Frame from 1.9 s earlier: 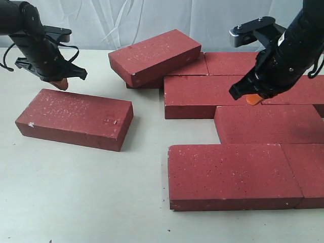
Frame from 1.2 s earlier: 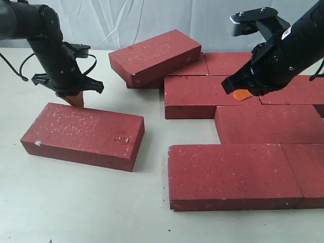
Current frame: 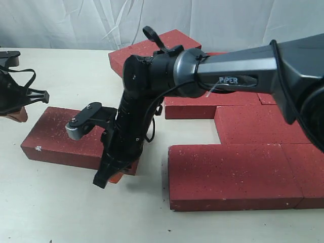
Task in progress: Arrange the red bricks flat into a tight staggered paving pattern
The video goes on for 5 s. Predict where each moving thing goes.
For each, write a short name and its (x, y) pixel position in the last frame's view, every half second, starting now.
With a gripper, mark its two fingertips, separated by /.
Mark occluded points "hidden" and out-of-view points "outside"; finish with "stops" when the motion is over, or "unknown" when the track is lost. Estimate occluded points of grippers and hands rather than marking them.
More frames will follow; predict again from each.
red brick with white chips: (84, 140) (88, 138) (88, 138) (100, 138) (105, 137) (108, 136) (111, 135) stops
robot's left gripper: (26, 118)/(26, 118) (40, 124)/(40, 124) (20, 117)/(21, 117) (54, 127)/(54, 127) (59, 124)/(60, 124) (59, 124)/(60, 124) (65, 123)/(66, 123) (74, 119)/(74, 119) (70, 122)/(71, 122) stops
robot's right gripper: (110, 181)/(110, 181) (123, 173)/(123, 173) (161, 110)/(161, 110) (179, 129)/(179, 129) (145, 160)/(145, 160) (141, 170)/(141, 170) (149, 168)/(149, 168) (150, 143)/(150, 143) (150, 161)/(150, 161) (156, 165)/(156, 165) (157, 161)/(157, 161)

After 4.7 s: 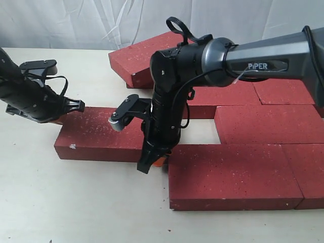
red brick with white chips: (112, 134) (112, 132) (114, 131) (119, 134) (133, 134) (150, 133) (166, 132) (169, 132) stops
robot's left gripper: (70, 123)/(70, 123) (70, 122)/(70, 122) (69, 121)/(69, 121) (70, 125)/(70, 125) (72, 125)/(72, 125) (94, 123)/(94, 123) (112, 127)/(112, 127) (123, 126)/(123, 126) (103, 125)/(104, 125) (81, 81)/(82, 81) (79, 46)/(79, 46)
robot's right gripper: (157, 164)/(157, 164) (157, 159)/(157, 159) (155, 151)/(155, 151) (153, 156)/(153, 156) (213, 94)/(213, 94) (260, 110)/(260, 110) (256, 106)/(256, 106) (255, 106)/(255, 106) (254, 106)/(254, 106) (245, 104)/(245, 104) (222, 29)/(222, 29)

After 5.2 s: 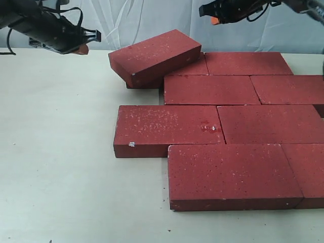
red brick: (154, 58) (154, 58) (150, 59) (142, 52) (120, 63) (94, 79) (68, 95) (65, 107) (66, 115) (63, 112) (63, 112)
robot's left gripper: (87, 52)/(87, 52) (103, 61)/(104, 61) (107, 70)/(107, 69) (96, 52)/(97, 52) (66, 64)/(66, 64) (30, 72)/(31, 72) (2, 77)/(2, 77) outside outside stops
robot's right gripper: (213, 22)/(213, 22) (205, 41)/(205, 41) (194, 55)/(194, 55) (190, 54)/(190, 54) (164, 80)/(164, 80) (136, 96)/(136, 96) (122, 88)/(122, 88) (113, 110)/(113, 110) (90, 132)/(90, 132) (74, 131)/(74, 131) (64, 121)/(64, 121)

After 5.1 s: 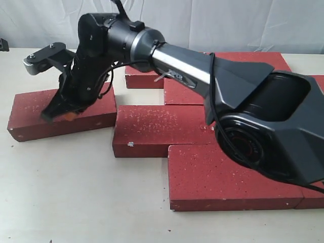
red brick: (63, 111) (63, 110) (64, 109) (65, 107) (66, 105) (68, 104) (71, 100) (84, 100) (91, 100) (107, 99) (116, 96)
robot's left gripper: outside outside outside (13, 101)/(13, 101) outside (22, 106)/(22, 106) (28, 92)/(29, 92) (39, 96)/(39, 95) (48, 94)/(48, 94) (64, 88)/(64, 88) (77, 77)/(77, 77)
robot's right gripper: (68, 116)/(68, 116) (99, 91)/(99, 91) (73, 128)/(73, 128) (77, 122)/(77, 122) (124, 77)/(124, 77) (119, 97)/(119, 97) (123, 102)/(123, 102) (134, 99)/(134, 99) (151, 79)/(151, 79) (181, 88)/(181, 88) (187, 108)/(187, 108)

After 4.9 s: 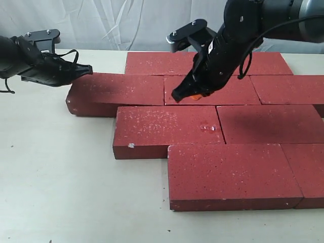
robot's left gripper: (76, 80)/(76, 80) (77, 81)/(78, 81) (59, 88)/(75, 86) (25, 99)/(28, 99) (9, 90)/(10, 90) outside/(0, 70) outside outside outside outside outside
robot's right gripper: (193, 98)/(193, 98) (183, 109)/(183, 109) (182, 109)/(182, 109) (225, 103)/(225, 103) (290, 86)/(290, 86) outside outside outside outside stops

